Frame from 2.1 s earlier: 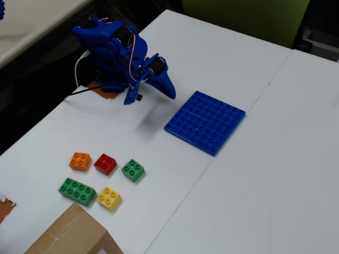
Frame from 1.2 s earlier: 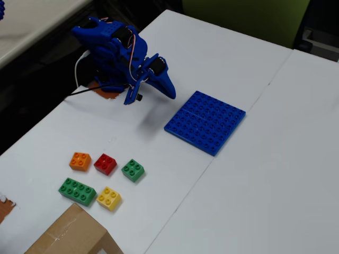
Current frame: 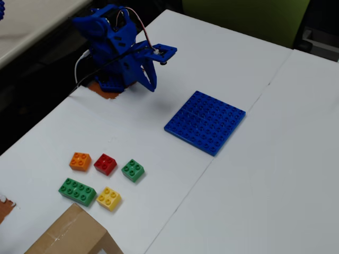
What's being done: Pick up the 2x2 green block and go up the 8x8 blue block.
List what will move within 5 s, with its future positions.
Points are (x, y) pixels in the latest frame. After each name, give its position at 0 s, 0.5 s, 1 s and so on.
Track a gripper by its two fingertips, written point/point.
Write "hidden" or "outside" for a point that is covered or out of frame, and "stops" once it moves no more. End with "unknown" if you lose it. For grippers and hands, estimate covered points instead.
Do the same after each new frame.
green 2x2 block: (133, 170) (133, 170) (133, 170) (133, 170) (133, 170) (133, 170) (131, 164) (125, 149) (127, 120) (141, 69) (180, 10)
blue robot gripper: (153, 92)/(155, 88) (147, 103)/(159, 87) (135, 129)/(151, 111) (123, 155)/(142, 135) (114, 175)/(136, 155) (121, 180)/(140, 160) (122, 175)/(137, 157) (117, 158)/(132, 143) (121, 127)/(134, 114) (135, 75)/(148, 62) (174, 17)/(181, 1)

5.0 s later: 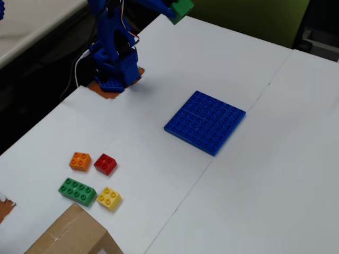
green 2x2 block: (180, 10) (217, 35) (214, 63) (210, 76) (210, 77) (209, 79) (207, 81) (205, 83) stops
blue robot gripper: (174, 17)/(181, 1) (210, 43)/(222, 25) (208, 71)/(220, 55) (204, 83)/(216, 68) (204, 84)/(215, 70) (203, 86)/(214, 72) (201, 88)/(213, 74) (199, 90)/(211, 75) stops

